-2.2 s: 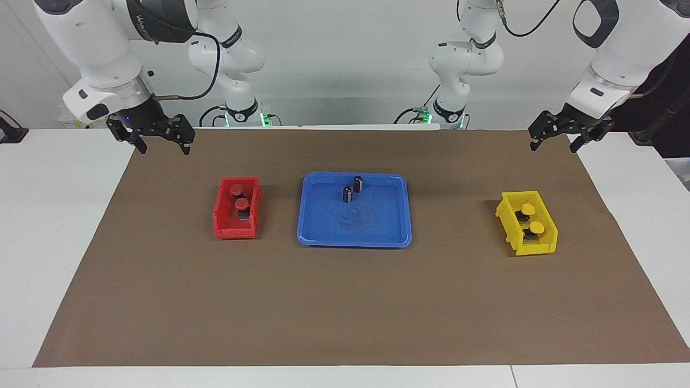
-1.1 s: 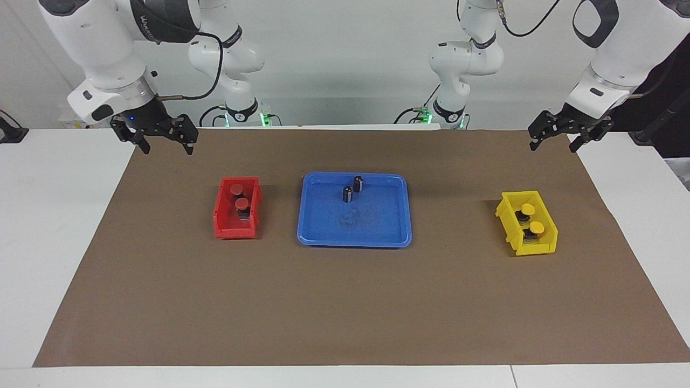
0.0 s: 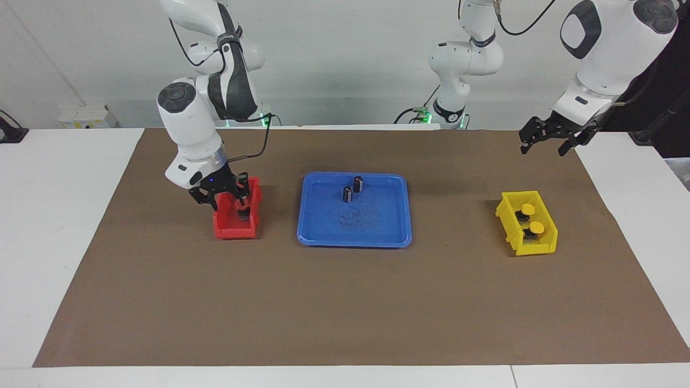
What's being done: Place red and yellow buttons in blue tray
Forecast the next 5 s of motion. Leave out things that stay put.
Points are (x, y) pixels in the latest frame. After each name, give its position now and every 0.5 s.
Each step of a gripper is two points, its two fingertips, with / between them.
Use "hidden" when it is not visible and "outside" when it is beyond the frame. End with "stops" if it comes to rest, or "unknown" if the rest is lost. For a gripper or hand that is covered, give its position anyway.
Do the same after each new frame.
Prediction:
red button: (243, 209) (243, 209) (243, 209) (243, 209) (243, 209) (243, 209) (243, 209) (243, 209) (242, 207) (263, 199) (330, 200)
robot's left gripper: (526, 152)/(561, 153) (520, 153)/(554, 153) (520, 155)/(553, 154) (522, 155)/(555, 154) (522, 155)/(555, 154) (522, 155)/(554, 154) (522, 155)/(554, 154) (523, 155)/(555, 155) (523, 155)/(555, 155) (533, 161)/(562, 159) (534, 215)/(557, 213)
robot's right gripper: (217, 209)/(242, 204) (222, 208)/(245, 200) (227, 209)/(248, 199) (227, 210)/(247, 200) (227, 210)/(247, 201) (229, 210)/(247, 201) (231, 211)/(247, 203) (233, 211)/(249, 203) (236, 211)/(248, 205) (242, 196)/(256, 191) (329, 198)/(343, 196)

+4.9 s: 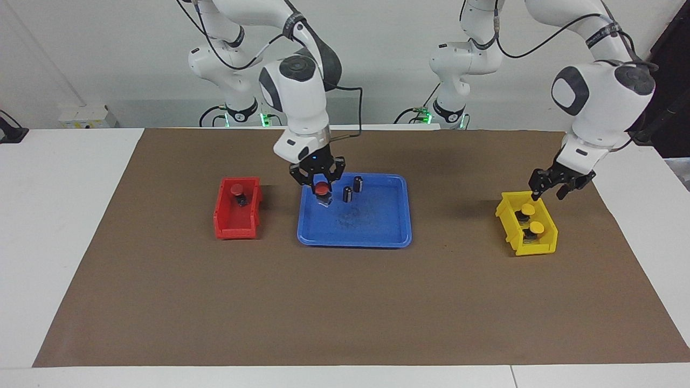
red button: (322, 194) (343, 212) stops
red button: (238, 195) (238, 195) (238, 195) (238, 195) (238, 195) (238, 195) (238, 195) (238, 195) (239, 196) (244, 191) (293, 198)
yellow button: (534, 232) (534, 232) (534, 232) (534, 232) (534, 233) (508, 216) (422, 214) (377, 215) stops
robot's left gripper: (536, 198)/(560, 196) (529, 234)/(551, 232) (533, 233)/(555, 230) (529, 232)/(549, 230) (535, 232)/(548, 231) (500, 215)/(515, 213) (396, 211)/(409, 209) (371, 215)/(383, 213) (369, 210)/(396, 205) (445, 206)/(476, 200) (510, 210)/(540, 209)
robot's right gripper: (313, 192)/(328, 190) (338, 212)/(351, 211) (327, 212)/(356, 211) (253, 185)/(282, 186) (222, 191)/(244, 191) (228, 192)/(248, 192) (230, 193)/(248, 192) (231, 193)/(248, 192) (233, 192)/(246, 191) (234, 186)/(248, 184) (288, 193)/(303, 192)

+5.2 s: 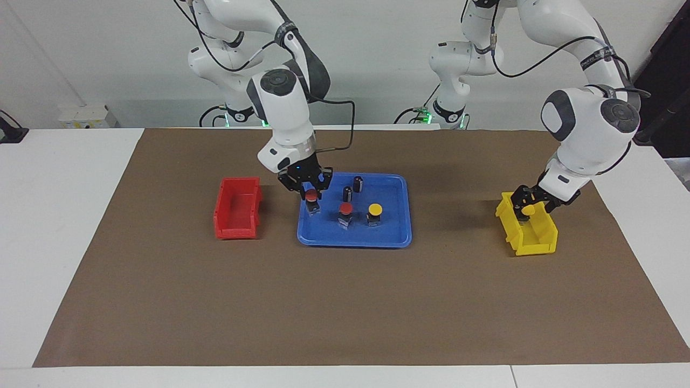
yellow button: (525, 213) (525, 213) (525, 213) (525, 214) (525, 214) (524, 202) (442, 193) (406, 205) (400, 210) stops
robot's left gripper: (518, 212)/(547, 211) (521, 217)/(547, 217) (520, 212)/(545, 213) (517, 211)/(541, 211) (523, 213)/(536, 213) (529, 199)/(543, 199) (434, 192)/(448, 190) (401, 205)/(414, 203) (396, 209)/(408, 207) (392, 208)/(410, 206) (400, 206)/(430, 201)
robot's right gripper: (305, 199)/(319, 198) (314, 205)/(327, 205) (310, 208)/(326, 208) (255, 188)/(288, 192) (160, 141)/(197, 145) (96, 120)/(138, 122) (99, 126)/(141, 128) (104, 128)/(146, 129) (110, 129)/(151, 130) stops

